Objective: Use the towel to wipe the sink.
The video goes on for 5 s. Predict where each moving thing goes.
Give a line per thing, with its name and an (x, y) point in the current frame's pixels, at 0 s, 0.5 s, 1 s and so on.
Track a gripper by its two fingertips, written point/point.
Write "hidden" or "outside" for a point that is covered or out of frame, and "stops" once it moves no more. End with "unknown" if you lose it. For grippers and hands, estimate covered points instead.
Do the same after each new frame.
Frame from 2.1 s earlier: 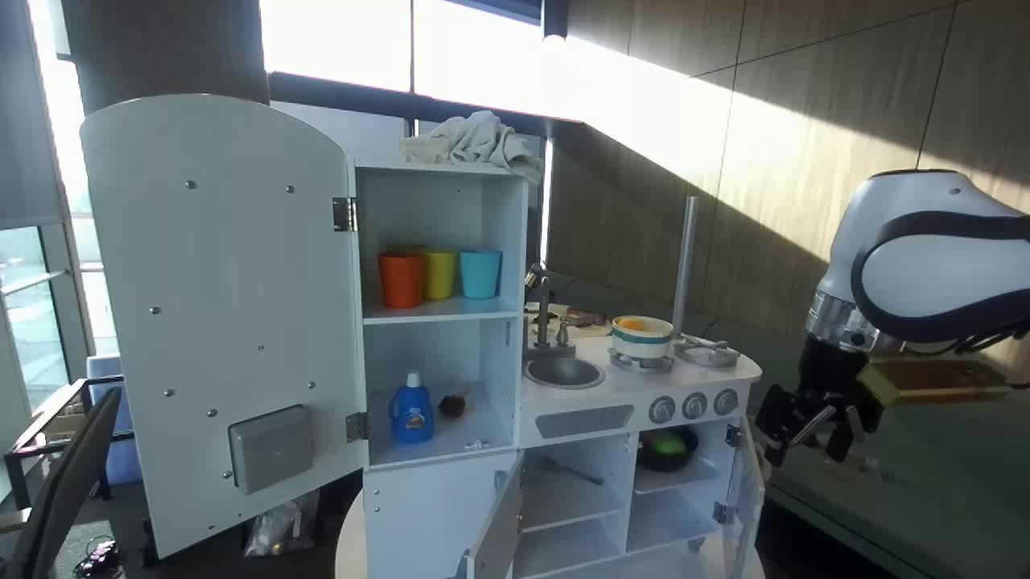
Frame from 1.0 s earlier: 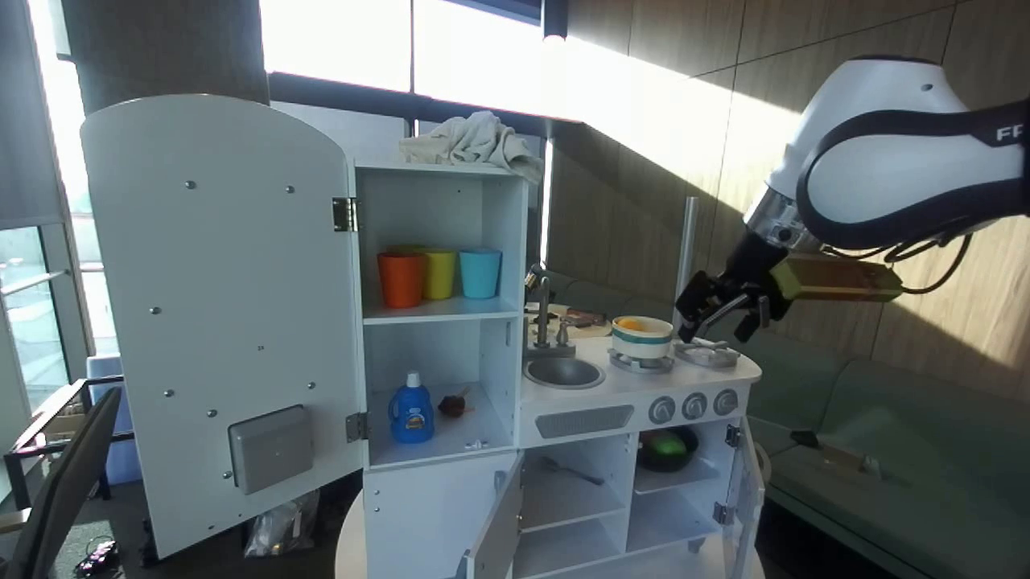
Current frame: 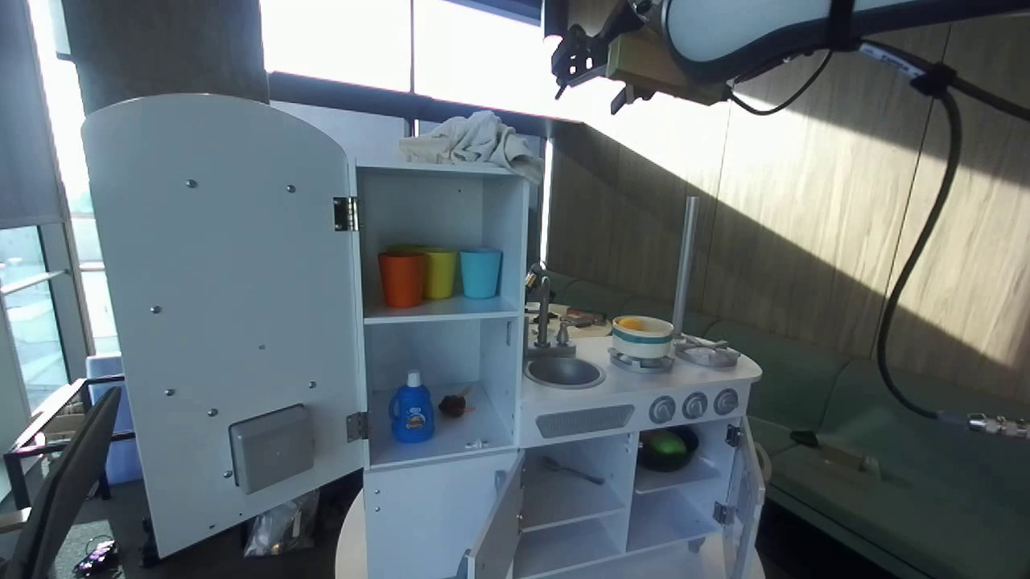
white towel: (480, 145) (480, 145) (480, 145) (481, 145) (485, 145) (498, 144) (554, 162) (621, 215) (588, 278) (567, 328) (568, 348)
gripper: (612, 111)/(560, 98) (549, 89)/(495, 74) (498, 115)/(445, 105) (494, 139)/(454, 134) (486, 127)/(475, 125) (504, 111)/(502, 110) (573, 90)/(571, 90) (620, 129)/(618, 128) (579, 207)/(577, 207) (571, 258)/(569, 258) (567, 299)/(564, 298)

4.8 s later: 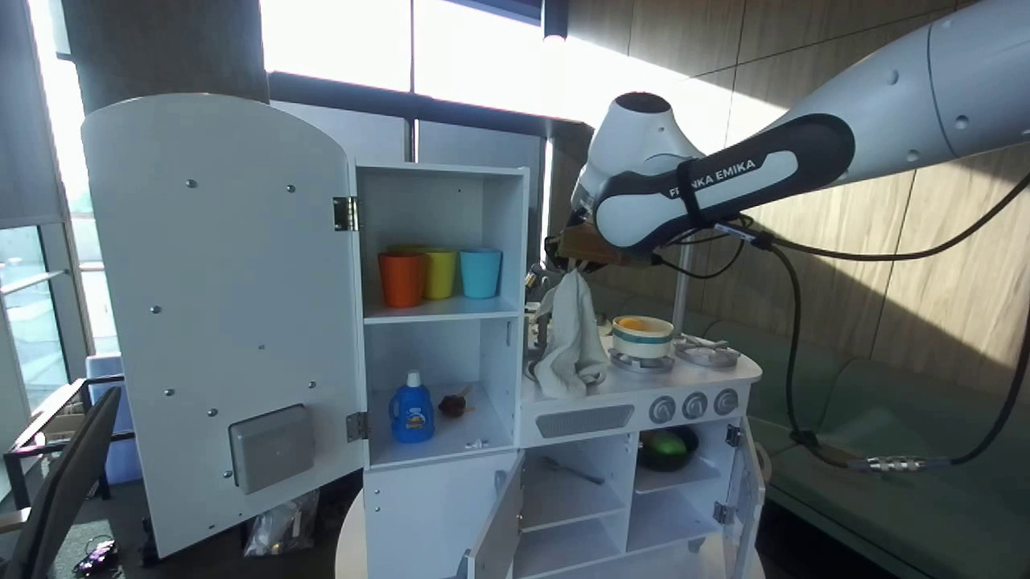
white towel: (568, 341) (568, 358) (568, 365) (568, 365) (568, 365) (568, 365) (566, 370) stops
gripper: (568, 281)/(566, 281) (564, 322)/(562, 322) (566, 346)/(564, 346) (577, 342)/(560, 342) (595, 306)/(556, 307) (599, 325)/(557, 329) (589, 359)/(557, 364) (574, 379)/(566, 381) (568, 380)/(564, 380) (555, 390)/(551, 390) (556, 378)/(552, 378)

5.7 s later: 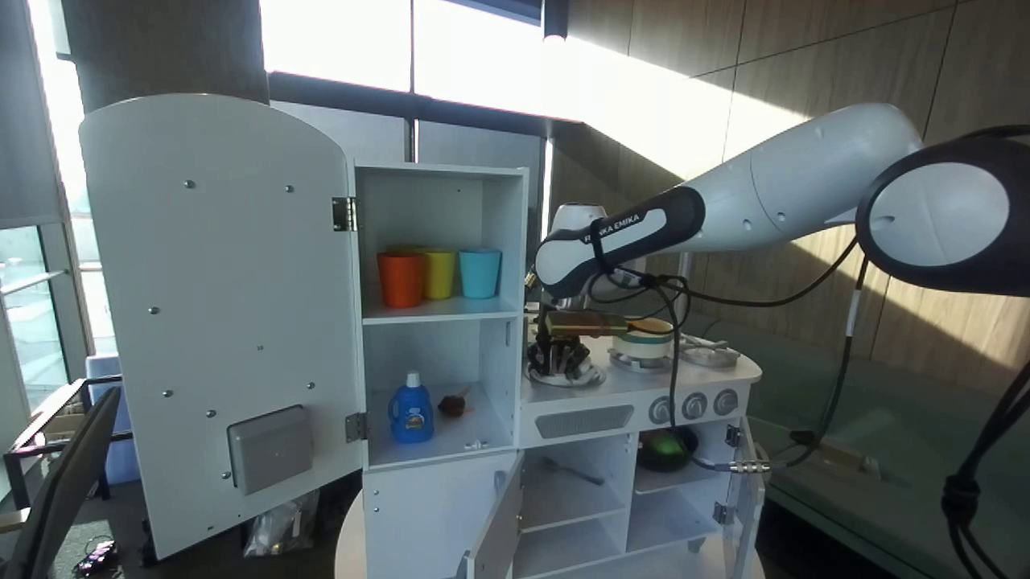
white towel: (565, 373) (566, 372) (566, 372) (565, 372) (564, 373) (564, 372) (565, 366) (578, 326) (568, 265) (532, 203) (496, 142)
gripper: (553, 390)/(549, 391) (550, 385)/(546, 385) (567, 381)/(564, 381) (568, 390)/(564, 390) (552, 386)/(548, 386) (561, 382)/(557, 382) (561, 372)/(557, 372) (579, 305)/(575, 305) (606, 195)/(602, 194) (596, 98)/(592, 96) (505, 56)/(501, 53)

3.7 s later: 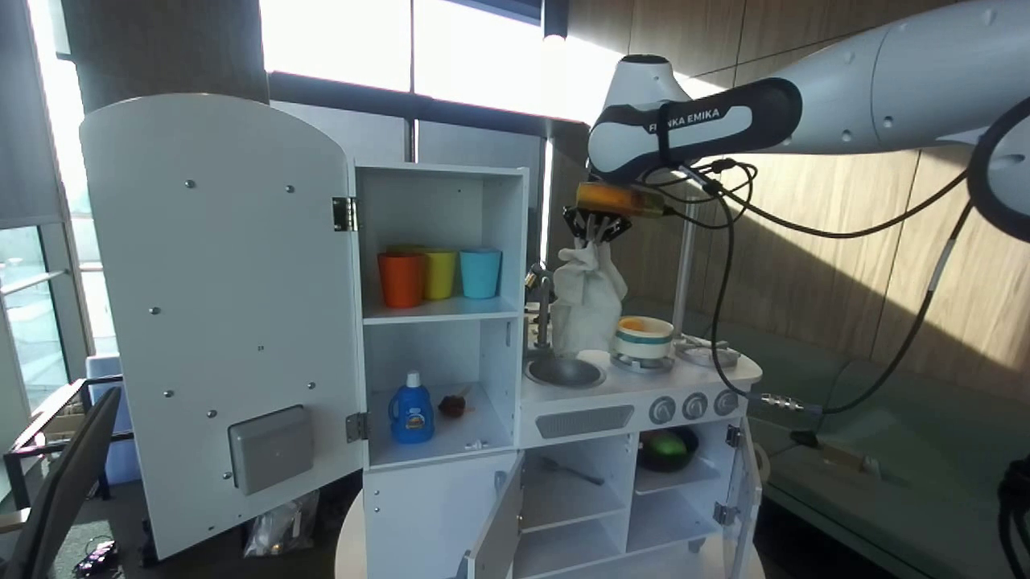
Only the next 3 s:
white towel: (587, 298) (551, 236) (515, 175) (481, 118) (478, 126) (475, 134) (473, 140)
gripper: (590, 255)/(586, 255) (614, 145)/(610, 144) (560, 70)/(556, 67) (465, 71)/(460, 68) (460, 134)/(454, 132) (472, 102)/(437, 82) (592, 105)/(541, 86)

